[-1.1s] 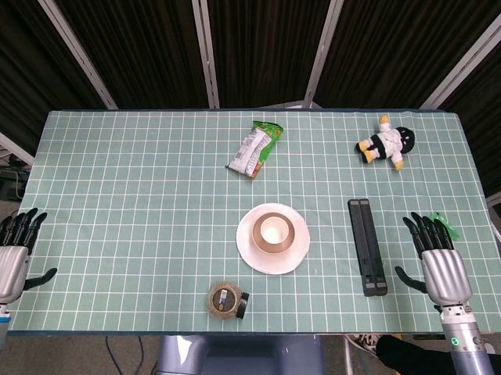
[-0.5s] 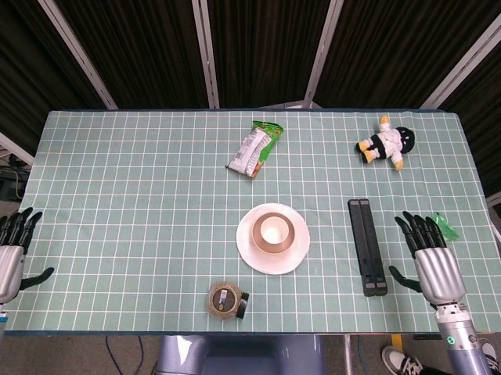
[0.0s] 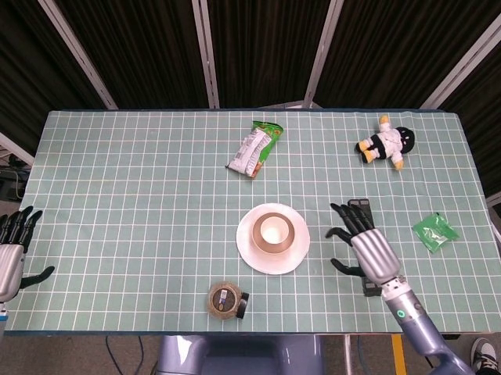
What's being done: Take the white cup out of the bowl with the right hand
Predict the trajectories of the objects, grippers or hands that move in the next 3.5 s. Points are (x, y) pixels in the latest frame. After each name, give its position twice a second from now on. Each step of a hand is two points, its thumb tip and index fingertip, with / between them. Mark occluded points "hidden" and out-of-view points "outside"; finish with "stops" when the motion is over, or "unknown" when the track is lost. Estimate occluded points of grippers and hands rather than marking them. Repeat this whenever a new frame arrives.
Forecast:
white cup: (274, 230) (274, 230) (274, 230) (274, 230) (282, 224) (312, 204) (332, 212) (331, 215)
right hand: (332, 260)/(326, 236) (296, 257)/(287, 230) (283, 253)/(278, 234) (280, 245)/(279, 237) (284, 240)/(285, 234) (313, 221)/(314, 216) (332, 227)/(333, 222) (333, 232)/(333, 225)

